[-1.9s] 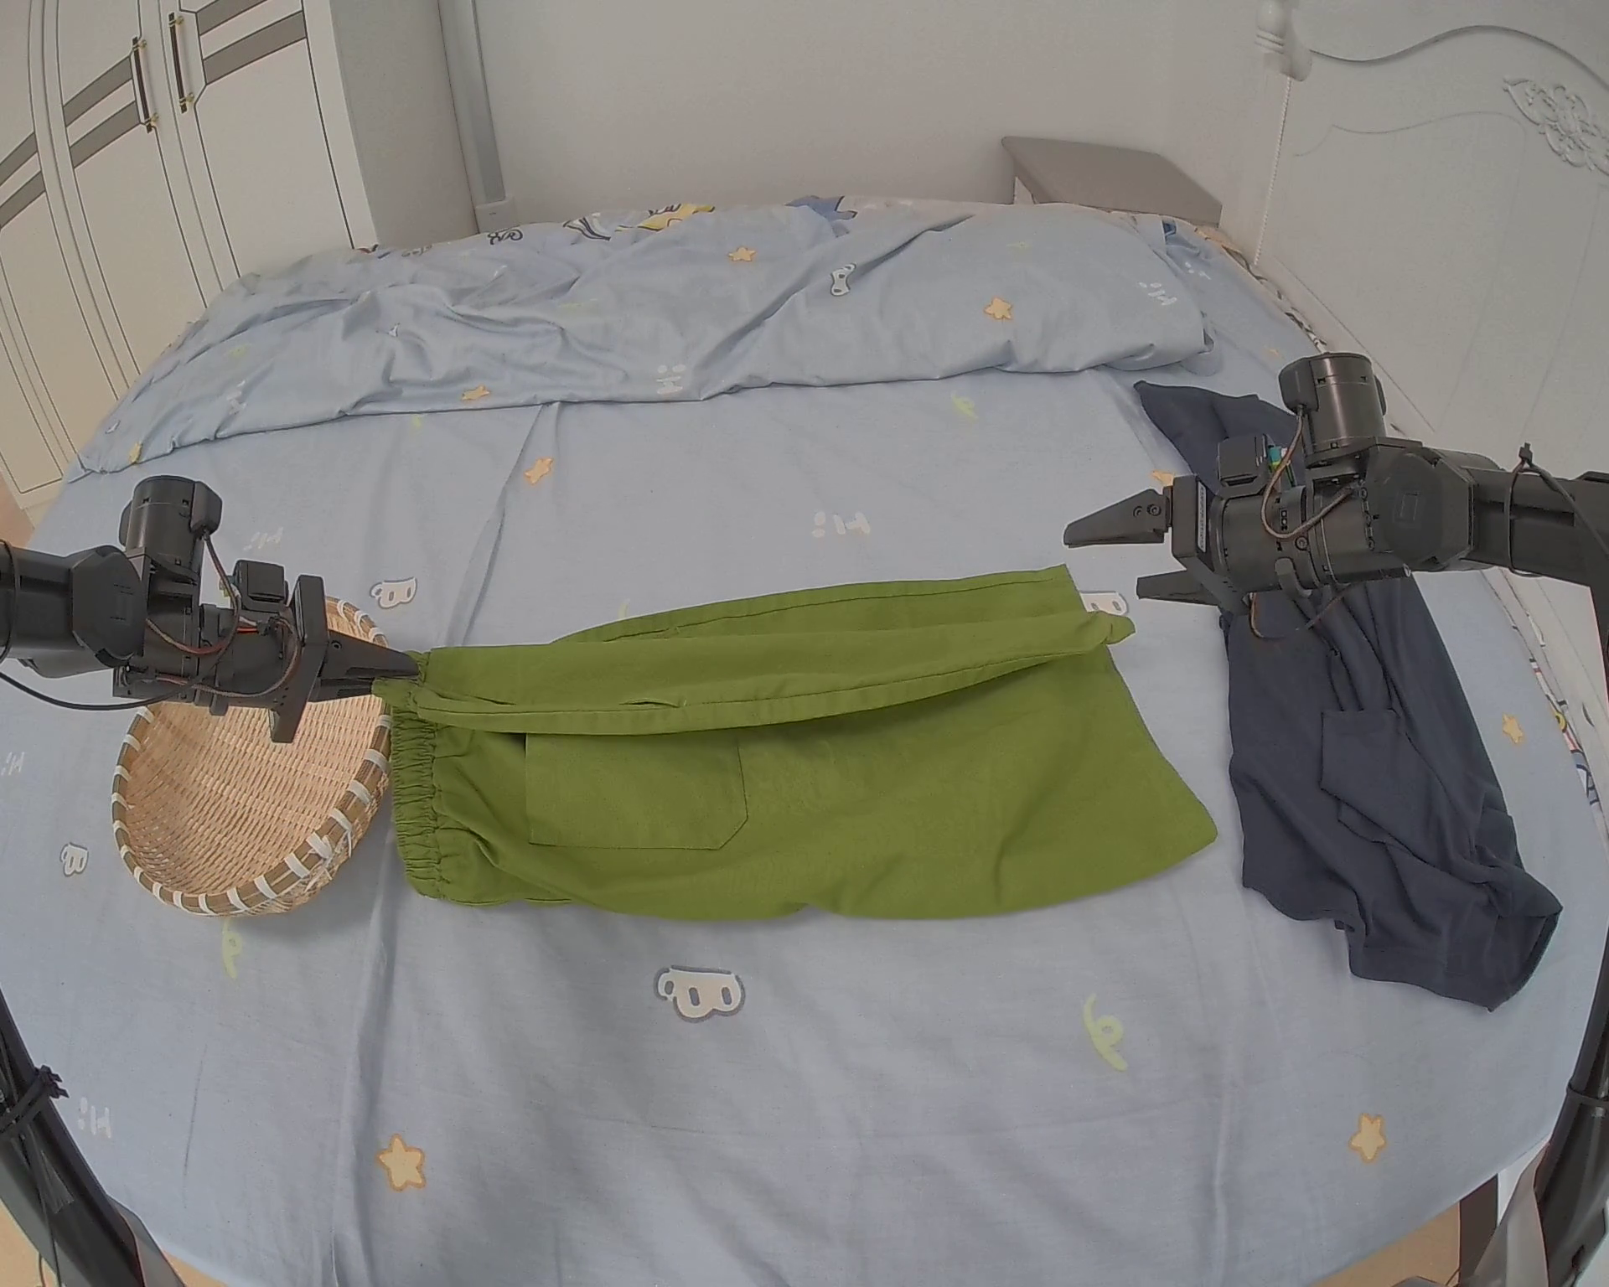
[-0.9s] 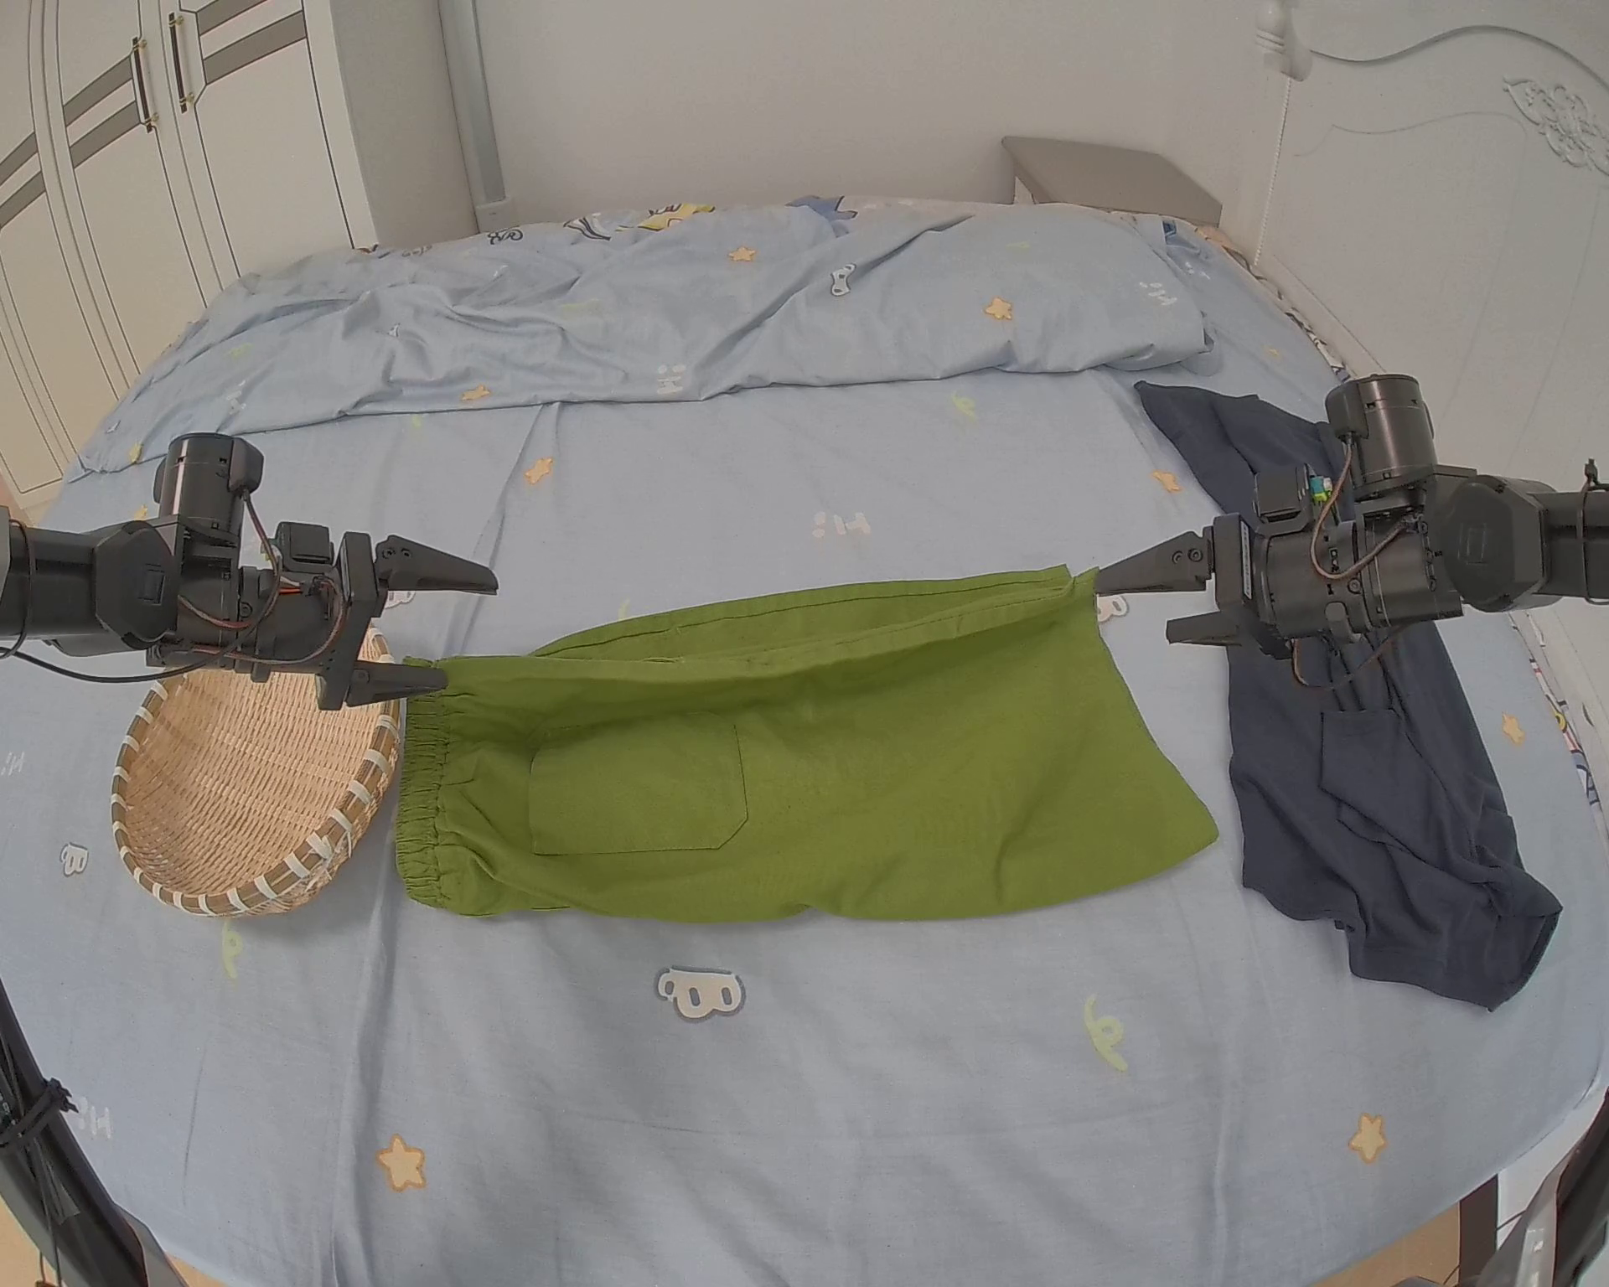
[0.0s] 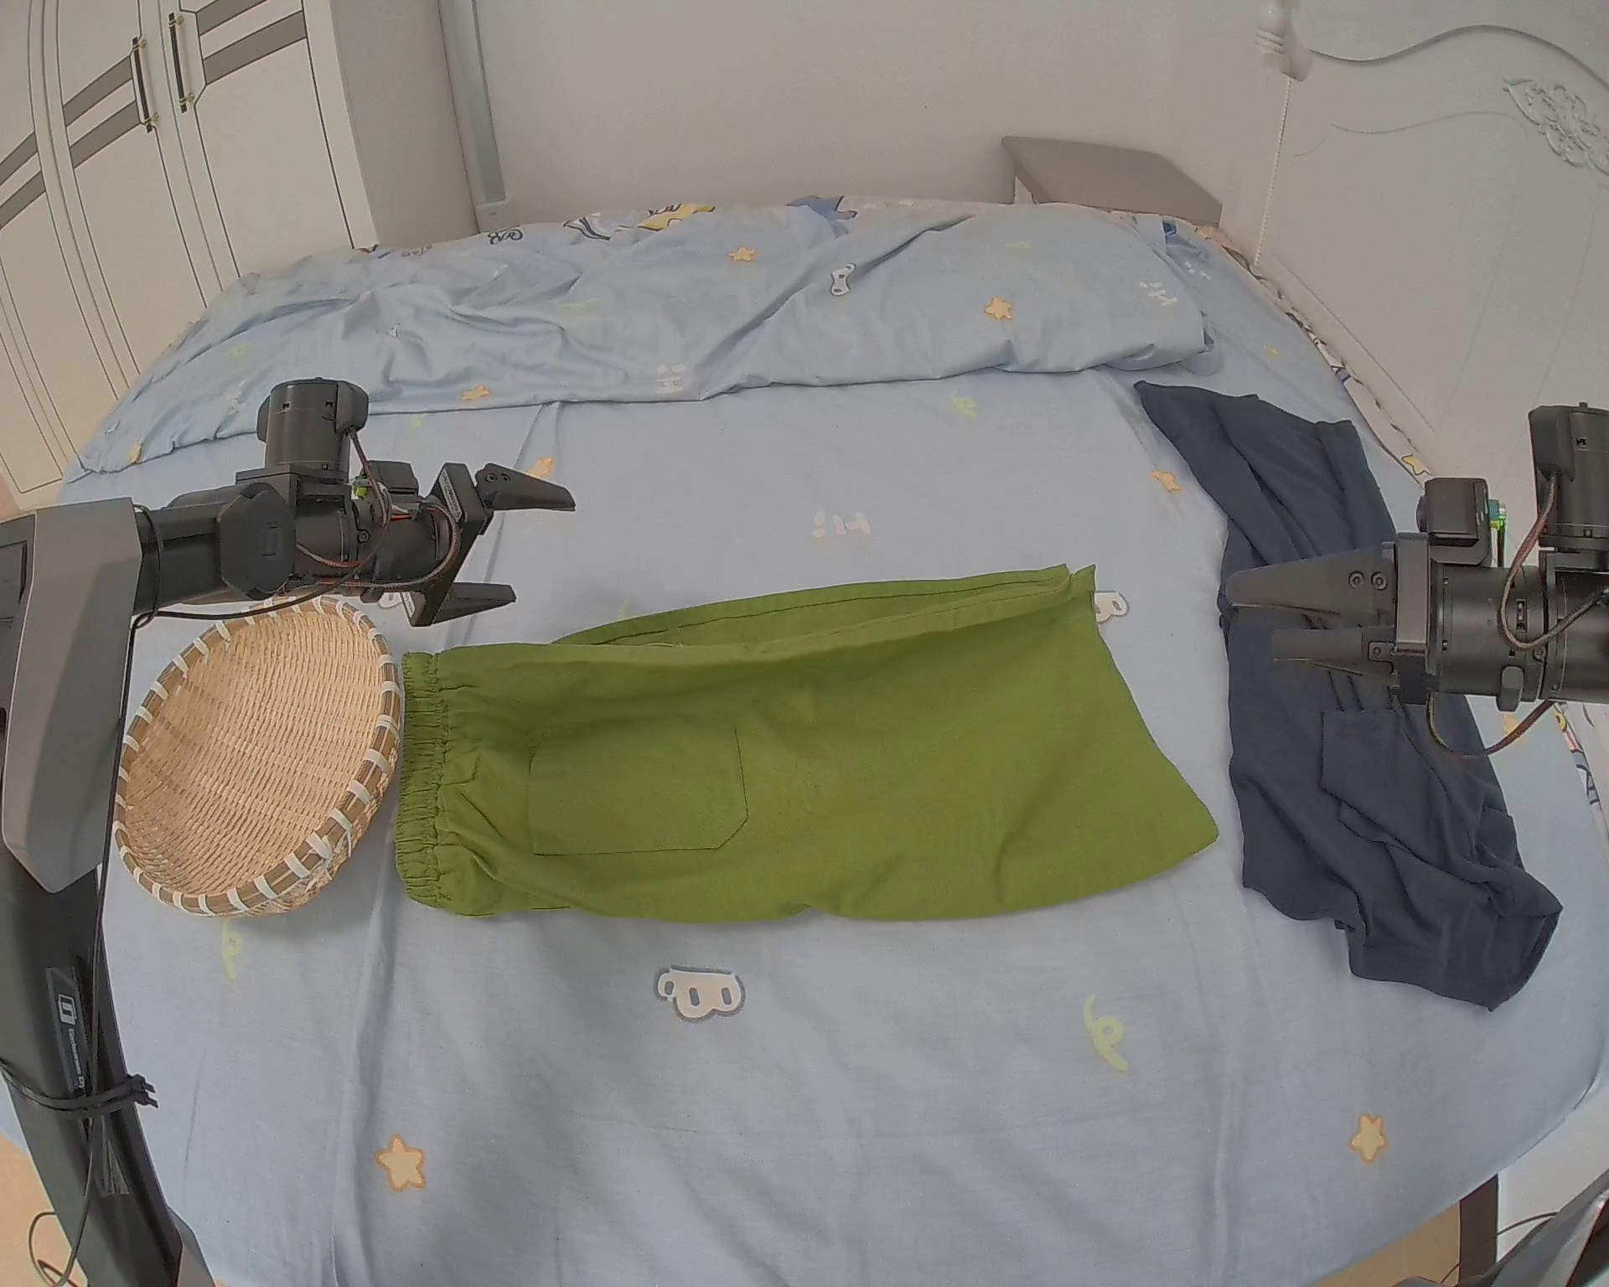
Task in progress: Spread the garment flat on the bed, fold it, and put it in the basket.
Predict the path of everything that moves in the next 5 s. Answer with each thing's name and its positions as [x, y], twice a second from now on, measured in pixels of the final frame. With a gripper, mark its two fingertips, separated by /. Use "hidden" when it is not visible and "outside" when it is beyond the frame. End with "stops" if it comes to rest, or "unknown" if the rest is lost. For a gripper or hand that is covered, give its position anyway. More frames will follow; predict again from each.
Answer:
robot's left gripper: [505, 585]/[560, 498] [523, 603]/[587, 511] [573, 699]/[652, 639] [585, 633]/[655, 561] [581, 630]/[649, 558] [559, 615]/[630, 534] [510, 763]/[581, 688] [369, 812]/[418, 731] [399, 840]/[452, 762] [417, 847]/[472, 784] [432, 828]/[487, 769]
robot's right gripper: [1225, 594]/[1268, 645] [1242, 580]/[1282, 633] [1239, 587]/[1279, 638] [1237, 591]/[1278, 642] [1235, 595]/[1276, 645] [1238, 594]/[1278, 644] [1265, 591]/[1296, 642] [1359, 595]/[1358, 649] [1373, 594]/[1368, 647] [1370, 597]/[1366, 650] [1362, 609]/[1359, 660]

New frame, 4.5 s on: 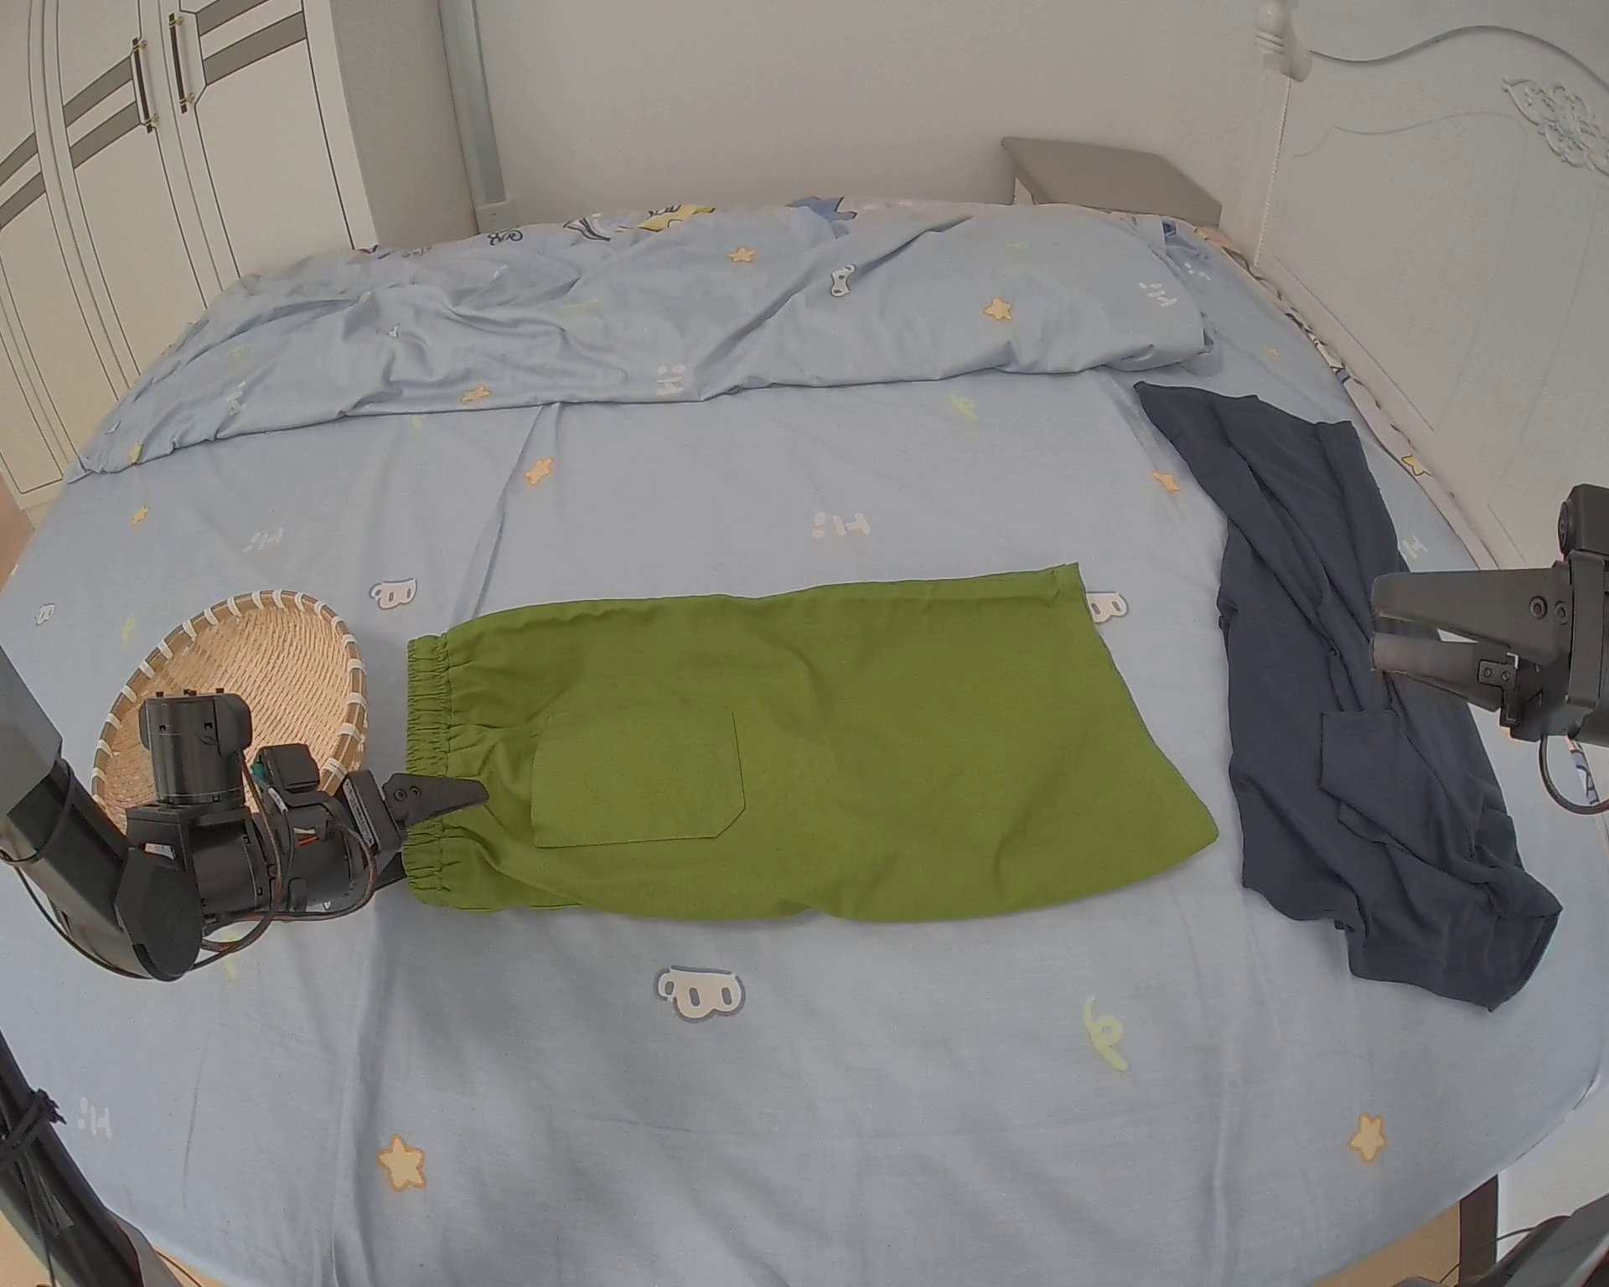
green shorts: [797, 749] [797, 749] [797, 749] [793, 745] [789, 742] [787, 742] [784, 742] [784, 744] [788, 871] [792, 998] [759, 1031]
robot's left gripper: [417, 847]/[472, 784] [432, 828]/[487, 769] [481, 799]/[492, 780] [484, 780]/[490, 769] [468, 744]/[474, 732] [466, 738]/[472, 726] [465, 737]/[471, 725] [463, 736]/[469, 724] [451, 802]/[457, 790] [404, 974]/[412, 968] [382, 1008]/[390, 1003]
robot's right gripper: [1370, 597]/[1366, 650] [1362, 609]/[1359, 660] [1333, 626]/[1339, 676] [1234, 688]/[1274, 741] [1163, 791]/[1221, 830] [1121, 777]/[1170, 823] [1097, 777]/[1135, 831] [1122, 814]/[1126, 819] [1153, 893]/[1157, 898] [1201, 1099]/[1204, 1101] [1188, 1121]/[1218, 1129]

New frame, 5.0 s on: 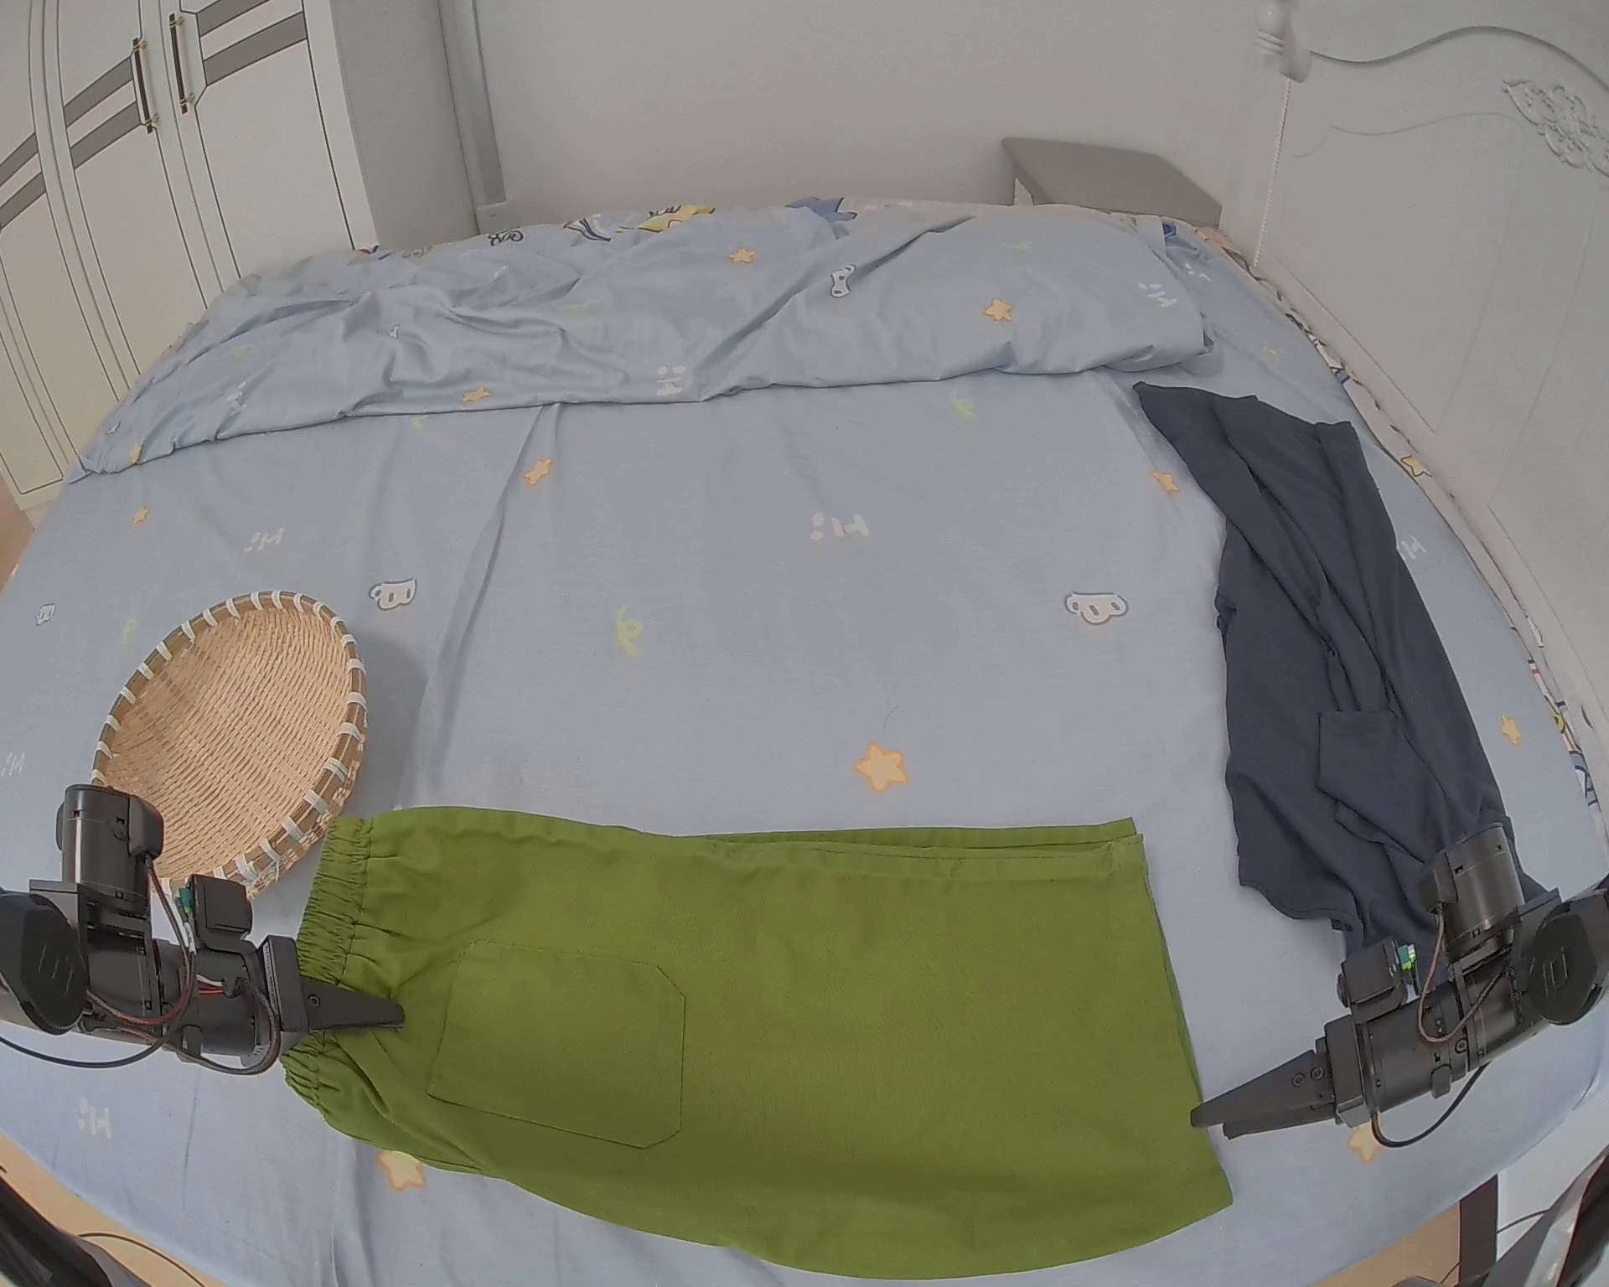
green shorts: [759, 1031] [742, 1026] [670, 1011] [656, 1002] [727, 1004] [781, 1015] [818, 1032] [855, 1048] stops
robot's left gripper: [382, 1008]/[390, 1003] [355, 970]/[365, 966] [296, 907]/[309, 906] [288, 901]/[302, 902] [469, 861]/[491, 865] [747, 922]/[776, 930] [881, 1009]/[910, 1017] [926, 1020]/[1122, 1054] [803, 954]/[973, 932] [536, 1023]/[623, 1009] [656, 1068]/[746, 1043]
robot's right gripper: [1188, 1121]/[1218, 1129] [1215, 985]/[1252, 1008] [1258, 869]/[1287, 899] [1252, 878]/[1283, 904] [1240, 895]/[1275, 915] [1230, 904]/[1271, 919] [1228, 906]/[1270, 922] [1226, 912]/[1268, 927] [1223, 917]/[1265, 931] [1236, 913]/[1273, 922] [1233, 928]/[1269, 933]

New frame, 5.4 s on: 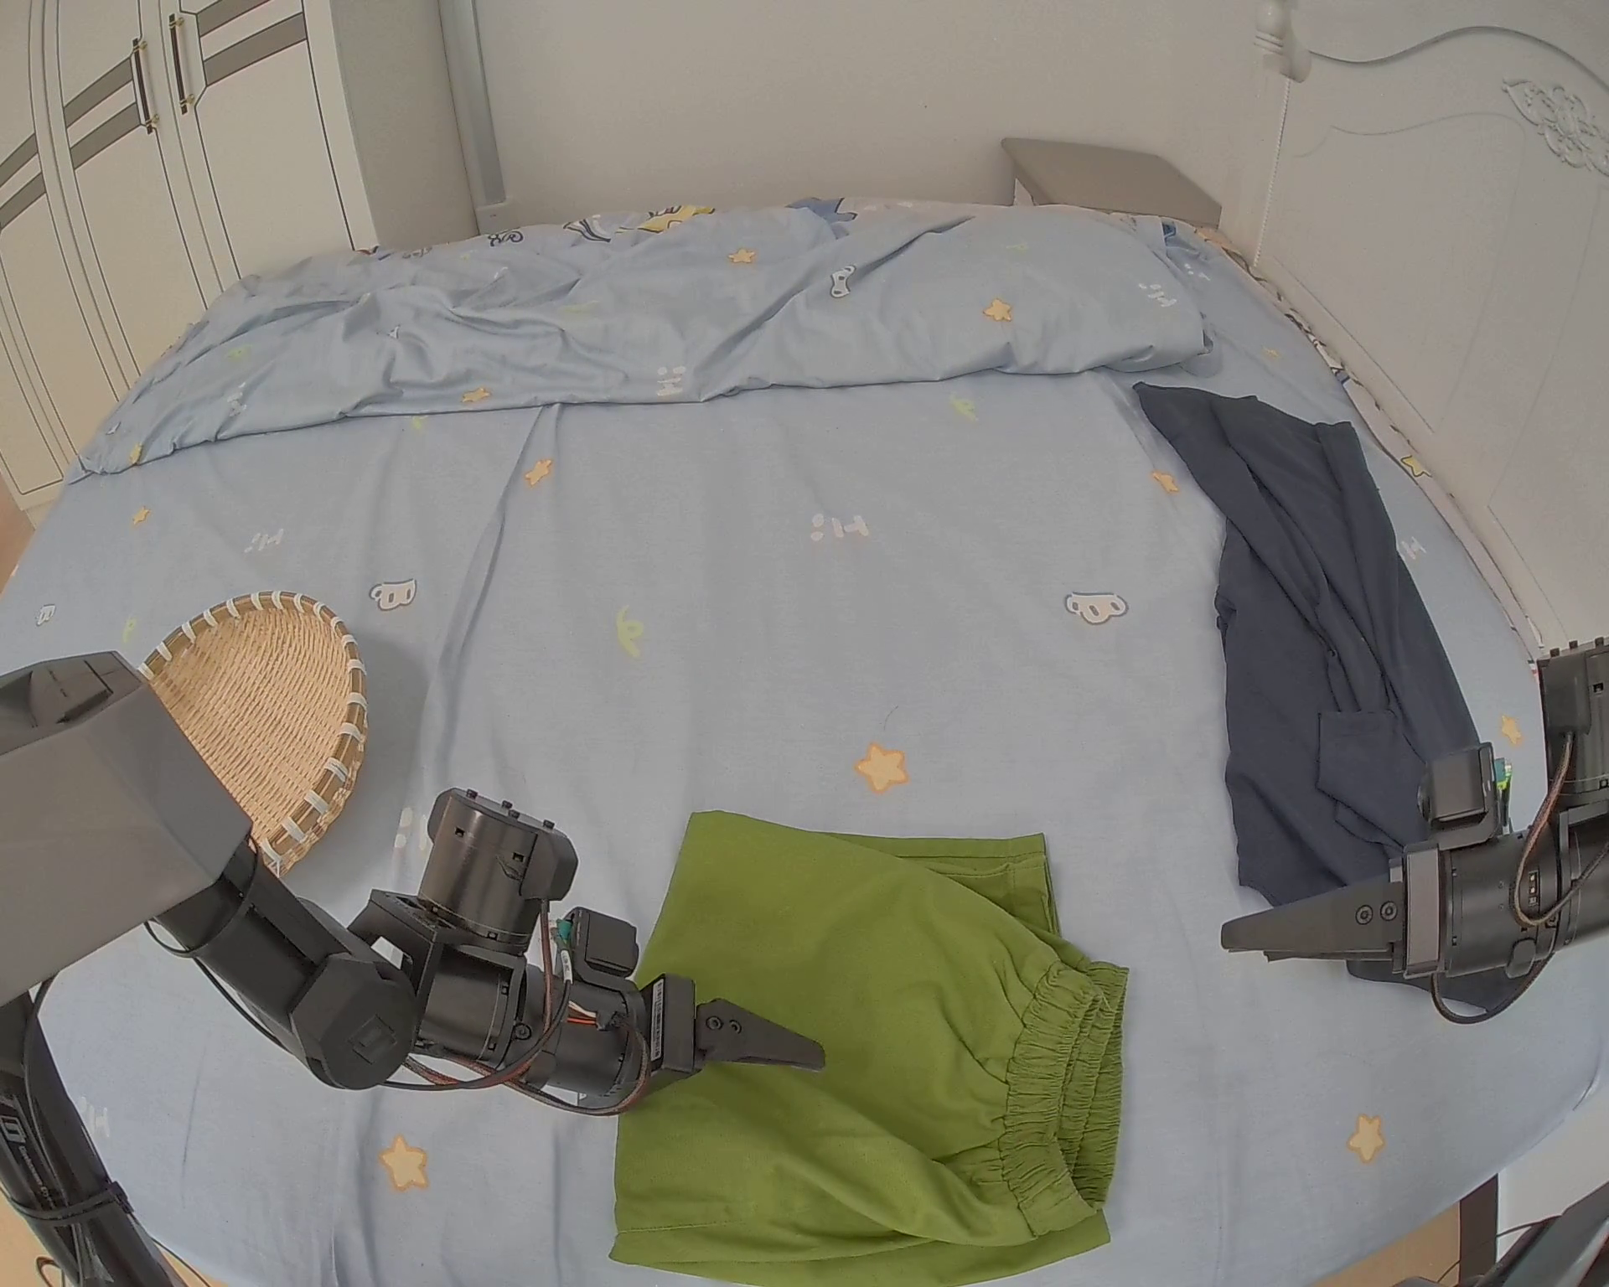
green shorts: [855, 1051] [758, 1001] [628, 930] [535, 898] [496, 874] [509, 888] [479, 785] [436, 650] [427, 670] [413, 764] [415, 784]
round wicker basket: [231, 749] [231, 749] [231, 749] [233, 747] [258, 750] [337, 756] [369, 765] [386, 775] [390, 755] [396, 775] [399, 782]
robot's left gripper: [723, 1087]/[811, 1049] [690, 998]/[697, 993] [535, 909]/[542, 903] [441, 867]/[448, 862] [408, 842]/[416, 837] [424, 866]/[432, 862] [518, 811]/[527, 811] [392, 607]/[399, 605] [335, 562]/[341, 559] [320, 783]/[326, 779] [335, 834]/[342, 829]

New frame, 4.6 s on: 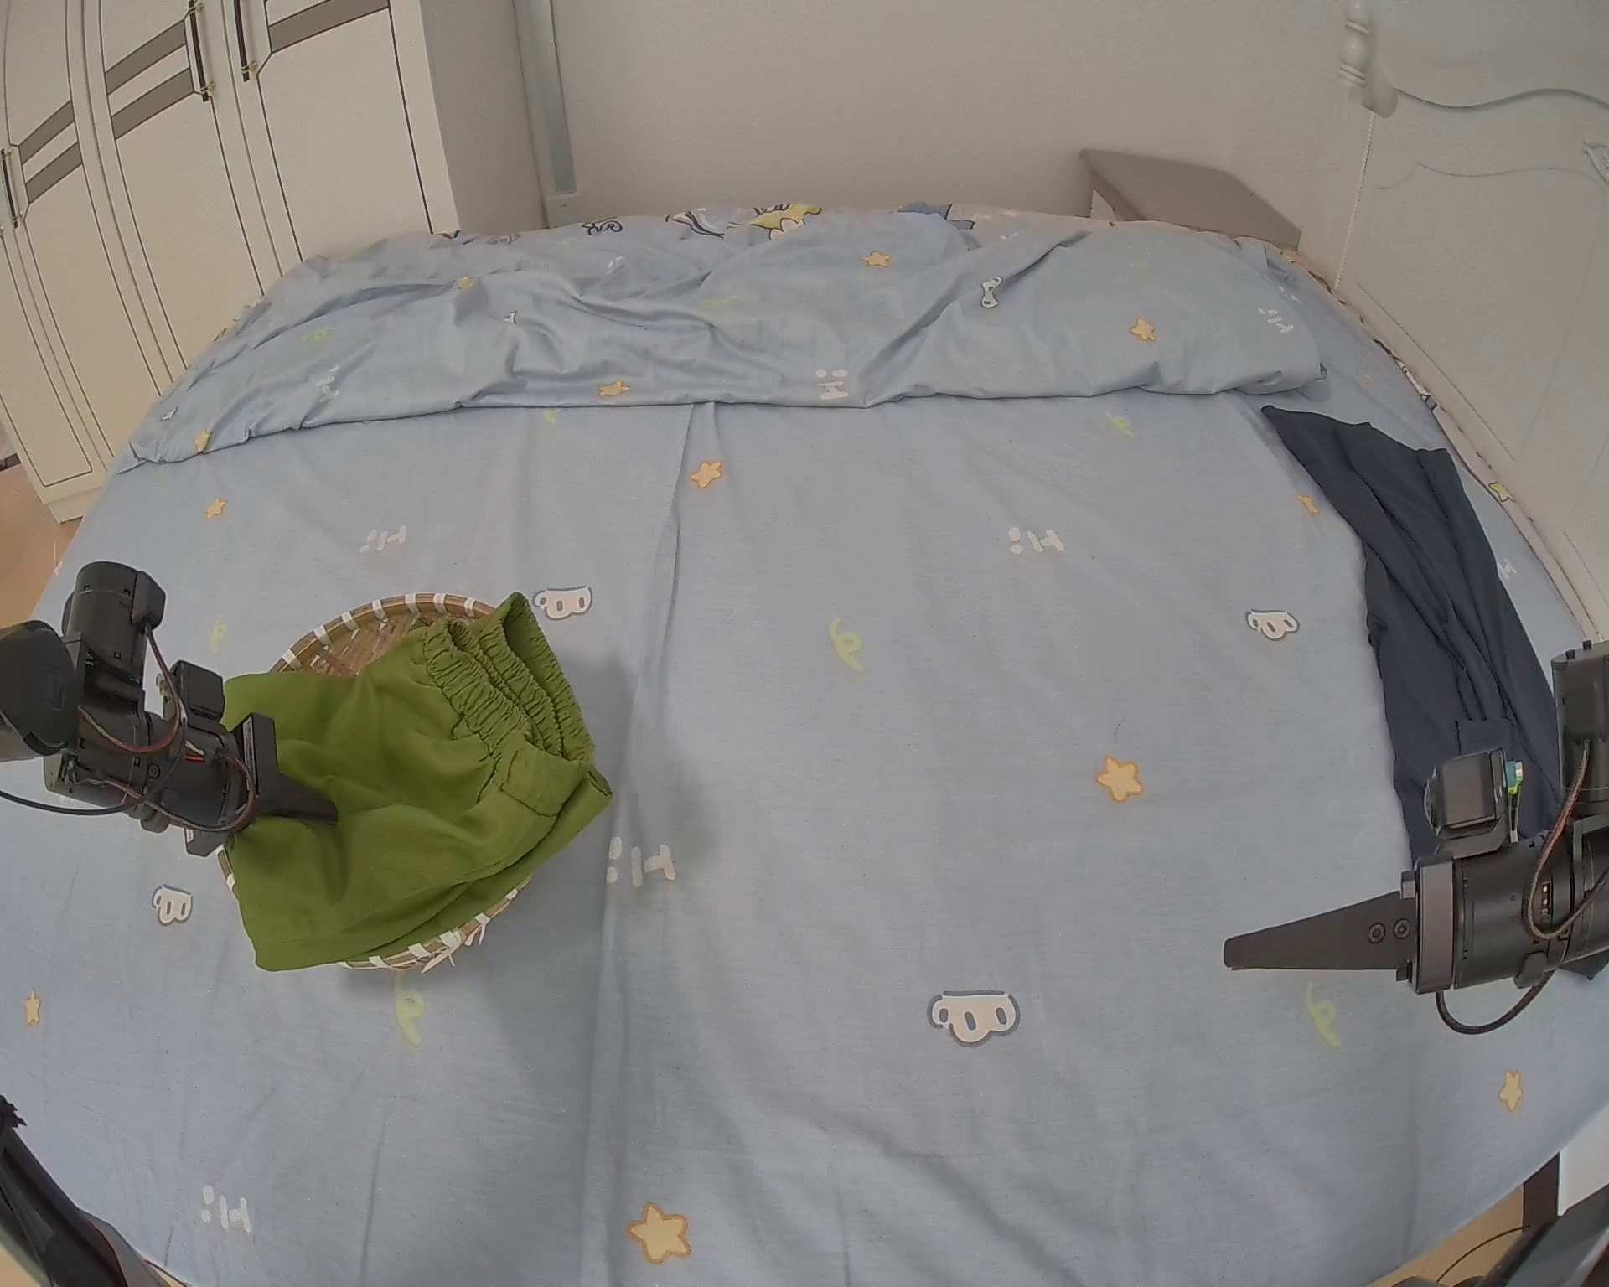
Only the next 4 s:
robot's left gripper: [320, 808]/[327, 804] [333, 834]/[346, 825] [259, 773]/[336, 708] [182, 703]/[270, 630] [11, 915]/[42, 909] [48, 1089]/[133, 1129] [69, 1073]/[186, 1143] [80, 1081]/[194, 1150] [80, 1081]/[194, 1149]
robot's right gripper: [1222, 957]/[1257, 953] [1223, 956]/[1258, 951] [1227, 954]/[1261, 949] [1288, 984]/[1321, 940] [1438, 1182]/[1454, 1065] [1447, 1262]/[1482, 1136] [1534, 1072]/[1601, 1024] [1541, 1055]/outside [1535, 1056]/outside

